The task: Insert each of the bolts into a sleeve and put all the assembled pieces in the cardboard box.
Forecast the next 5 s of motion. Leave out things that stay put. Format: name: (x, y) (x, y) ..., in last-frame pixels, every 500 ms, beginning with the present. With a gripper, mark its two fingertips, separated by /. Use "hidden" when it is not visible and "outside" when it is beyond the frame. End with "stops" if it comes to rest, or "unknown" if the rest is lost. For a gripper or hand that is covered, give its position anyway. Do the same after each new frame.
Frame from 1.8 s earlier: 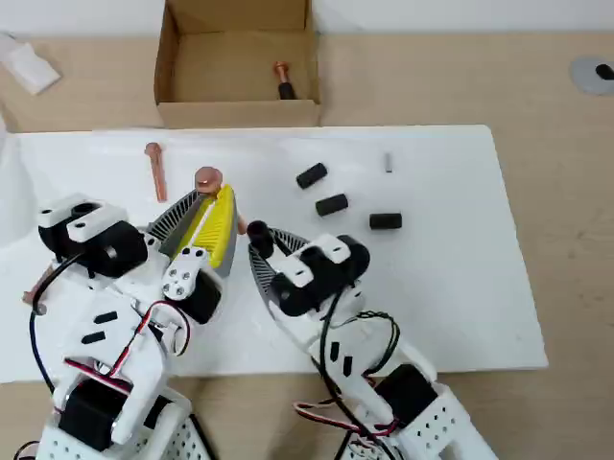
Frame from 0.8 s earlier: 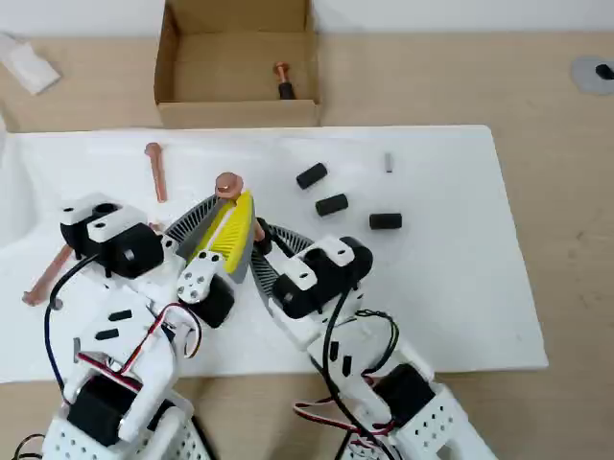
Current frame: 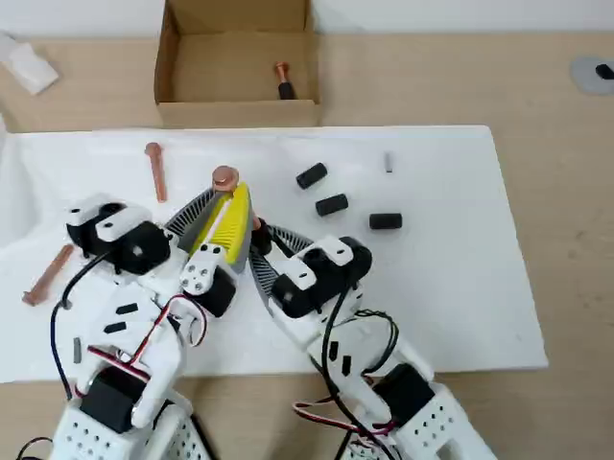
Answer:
copper bolt: (239, 201) (241, 202) (246, 204) (259, 212) (257, 224) (278, 218) hidden hidden (291, 59) (291, 67) (292, 73)
black sleeve: (262, 237) (262, 238) (263, 238) (264, 240) (260, 238) (280, 227) hidden hidden hidden hidden hidden
left gripper: (219, 187)/(244, 183) (221, 188)/(246, 184) (225, 190)/(250, 187) (242, 195)/(263, 195) (242, 216)/(273, 221) (220, 217)/(250, 222) (139, 191)/(151, 191) (115, 191)/(124, 190) (116, 190)/(124, 190) (119, 195)/(127, 195) (121, 199)/(129, 199)
right gripper: (251, 242)/(269, 225) (251, 243)/(269, 226) (252, 243)/(270, 226) (254, 245)/(271, 228) (252, 244)/(270, 228) (267, 226)/(289, 212) (259, 95)/(280, 85) (272, 46)/(293, 39) (281, 64)/(302, 59) (282, 77)/(304, 72) (280, 82)/(306, 77)

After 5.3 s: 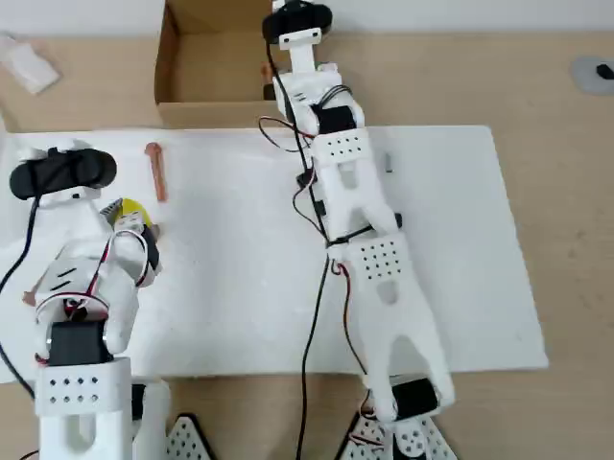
copper bolt: (156, 172) (156, 172) (156, 172) (155, 172) (154, 172) (155, 172) (156, 173) (135, 153) (110, 190) (117, 235) (118, 225)
assembled bolt and sleeve: (269, 82) (256, 82) (258, 83) stops
left gripper: (121, 199)/(129, 199) (120, 191)/(137, 186) (125, 179)/(146, 176) (130, 167)/(155, 165) (135, 158)/(162, 157) (141, 159)/(162, 158) (148, 158)/(159, 156) (126, 137)/(138, 135) (102, 170)/(115, 168) (108, 213)/(122, 212) (110, 211)/(125, 210)
right gripper: (277, 83)/(309, 77) (283, 81)/(315, 76) (286, 82)/(317, 77) (288, 84)/(319, 78) (291, 84)/(320, 79) (291, 87)/(321, 81) (293, 98)/(322, 92) (315, 102)/(346, 98) (341, 115)/(372, 115) (343, 158)/(377, 156) (327, 178)/(370, 178)

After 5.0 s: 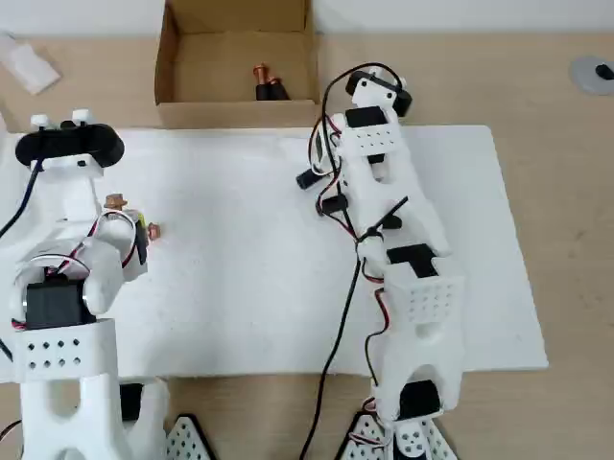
copper bolt: (118, 225) (118, 223) (118, 223) (120, 227) (123, 232) (123, 232) (127, 231) stops
black sleeve: (312, 175) (312, 175) hidden hidden (306, 168) (307, 170) (307, 170) (306, 169) (306, 170) (310, 175) (299, 166)
black sleeve: (332, 204) (332, 204) (326, 199) (321, 191) (321, 187) (321, 187) (322, 186) (323, 186) (326, 189) (330, 195) (315, 195)
left gripper: (110, 211)/(125, 210) (110, 209)/(125, 208) (110, 209)/(125, 208) (112, 212)/(127, 211) (115, 218)/(130, 216) (115, 218)/(130, 216) (119, 218)/(134, 216) stops
right gripper: (327, 178)/(370, 178) (323, 180)/(369, 180) (301, 188)/(345, 186) (299, 184)/(343, 181) (302, 176)/(347, 173) (302, 176)/(345, 173) (309, 175)/(353, 172) (312, 174)/(357, 172) (309, 173)/(344, 178) (311, 168)/(327, 187) (294, 159)/(309, 177)

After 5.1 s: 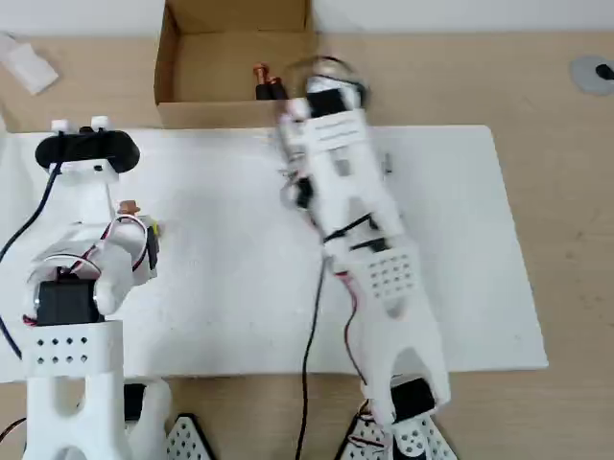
copper bolt: (131, 231) (124, 214) (118, 199) (123, 187) (132, 188) (134, 189) (187, 193) (208, 183) (238, 185) (229, 185) (229, 190)
black sleeve: (296, 164) (265, 110) (245, 64) (276, 58) (321, 155) hidden (269, 240) (252, 263) (248, 263) (253, 252) (254, 250)
black sleeve: (312, 195) hidden hidden hidden hidden hidden (342, 218) stops
left gripper: (124, 218)/(139, 216) (115, 200)/(131, 199) (108, 184)/(124, 182) (113, 172)/(129, 170) (121, 172)/(137, 170) (122, 174)/(139, 171) (176, 177)/(192, 176) (196, 165)/(213, 165) (226, 167)/(244, 167) (210, 166)/(230, 163) (209, 171)/(229, 166)
right gripper: (290, 156)/(305, 174) (257, 110)/(275, 111) (234, 69)/(257, 56) (258, 55)/(289, 48) (301, 157)/(336, 144) (300, 206)/(326, 195) (264, 235)/(287, 220) (238, 263)/(257, 245) (234, 264)/(254, 243) (239, 253)/(259, 234) (241, 251)/(260, 232)

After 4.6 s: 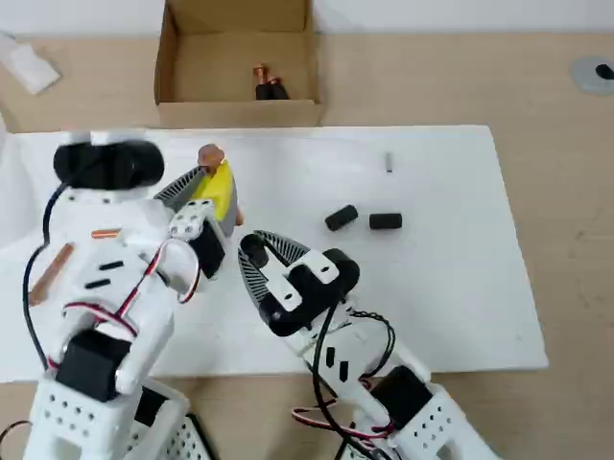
copper bolt: (224, 185) (230, 192) (245, 201) (236, 186) (225, 199) (245, 213) stops
left gripper: (204, 166)/(224, 161) (210, 172)/(230, 168) (224, 183)/(246, 179) (213, 172)/(235, 166) (202, 183)/(226, 178) (223, 194)/(248, 191) (222, 196)/(246, 193) stops

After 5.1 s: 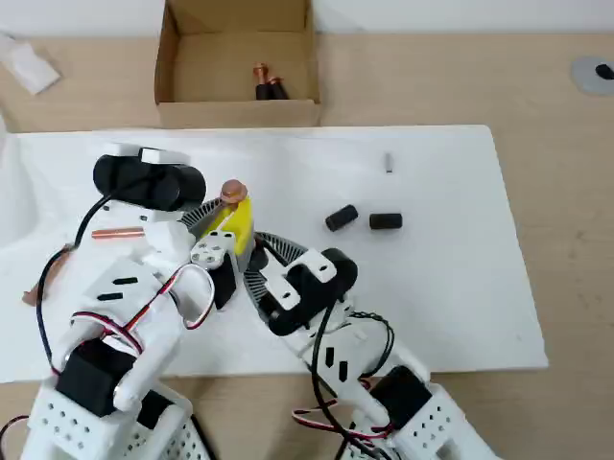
copper bolt: (245, 218) (244, 236) (257, 252) (294, 204) hidden hidden hidden hidden hidden hidden (288, 84)
black sleeve: (256, 255) (257, 256) (262, 263) (295, 211) hidden hidden hidden hidden hidden hidden hidden
left gripper: (224, 198)/(248, 197) (222, 218)/(252, 217) (229, 223)/(269, 232) (165, 201)/(180, 204) (118, 200)/(128, 201) (105, 209)/(113, 209) (109, 219)/(118, 219) (113, 226)/(128, 224) (99, 235)/(123, 216) (60, 255)/(82, 202) (0, 286)/(15, 280)
right gripper: (245, 257)/(262, 234) (247, 258)/(264, 234) (251, 265)/(271, 239) (280, 206)/(306, 188) (269, 96)/(292, 84) (277, 40)/(298, 34) (273, 62)/(294, 55) (268, 76)/(296, 64) (265, 78)/(306, 58) (274, 77)/(313, 60) (284, 103)/(321, 90)

